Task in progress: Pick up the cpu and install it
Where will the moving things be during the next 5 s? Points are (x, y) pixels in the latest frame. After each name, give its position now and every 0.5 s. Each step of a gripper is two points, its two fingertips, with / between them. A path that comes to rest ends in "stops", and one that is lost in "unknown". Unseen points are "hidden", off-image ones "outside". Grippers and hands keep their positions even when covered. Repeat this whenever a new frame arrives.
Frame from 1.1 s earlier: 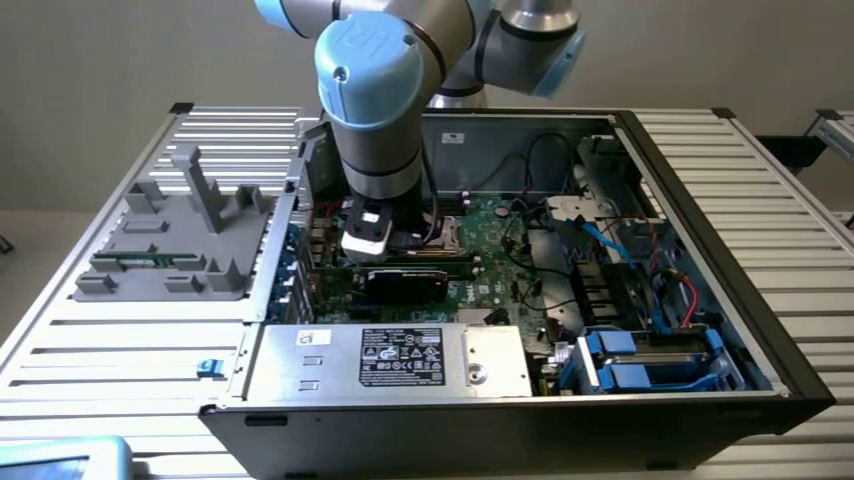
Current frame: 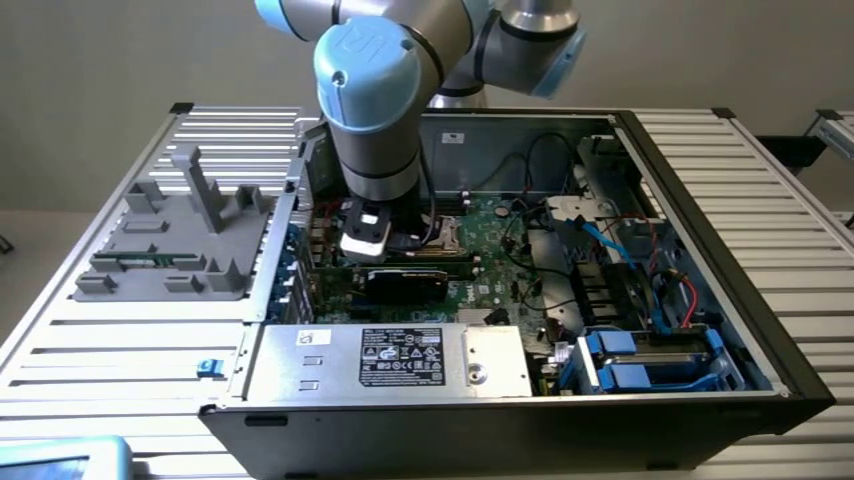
gripper: (394, 249)/(395, 249) (394, 249)/(395, 250) (393, 250)/(394, 250) (393, 251)/(394, 251) (393, 246)/(394, 246) (392, 235)/(393, 235) (392, 223)/(393, 223) (393, 210)/(394, 210) (401, 197)/(402, 197) (408, 189)/(409, 189) (408, 189)/(409, 190)

